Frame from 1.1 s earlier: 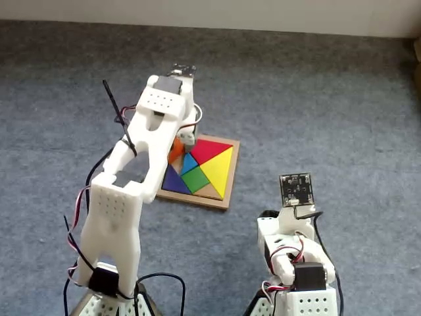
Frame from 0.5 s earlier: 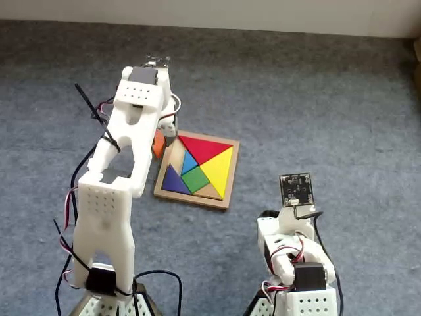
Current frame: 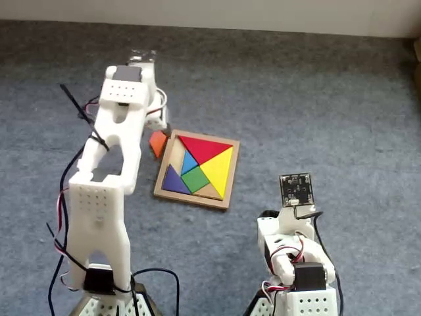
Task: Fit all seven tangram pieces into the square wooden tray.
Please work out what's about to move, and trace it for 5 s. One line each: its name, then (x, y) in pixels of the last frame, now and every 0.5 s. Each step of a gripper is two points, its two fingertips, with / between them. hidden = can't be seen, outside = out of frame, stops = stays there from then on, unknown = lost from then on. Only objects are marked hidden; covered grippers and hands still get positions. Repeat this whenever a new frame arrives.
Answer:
orange parallelogram tangram piece: (158, 144) (159, 142) (157, 145) (157, 145) (160, 146) (179, 151) (184, 155) stops
left gripper: (138, 138)/(169, 137) (132, 137)/(162, 138) (139, 140)/(167, 144) (147, 141)/(166, 147) (154, 142)/(167, 149) (174, 149)/(187, 154) (177, 155)/(193, 161) (167, 144)/(182, 150) (160, 144)/(171, 149) (154, 160)/(165, 164) (137, 180)/(147, 183)

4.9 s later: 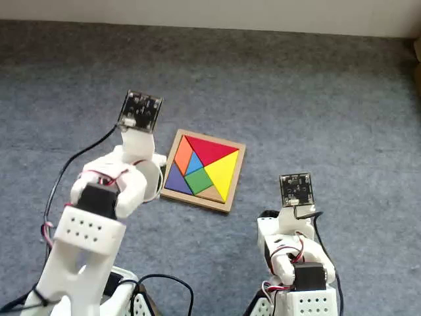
left gripper: (141, 176)/(152, 180) (118, 196)/(129, 198) (117, 206)/(127, 206) (116, 213)/(127, 213) (117, 225)/(127, 225) (117, 232)/(128, 233) stops
right gripper: (266, 216)/(275, 216) (266, 226)/(275, 226) stops

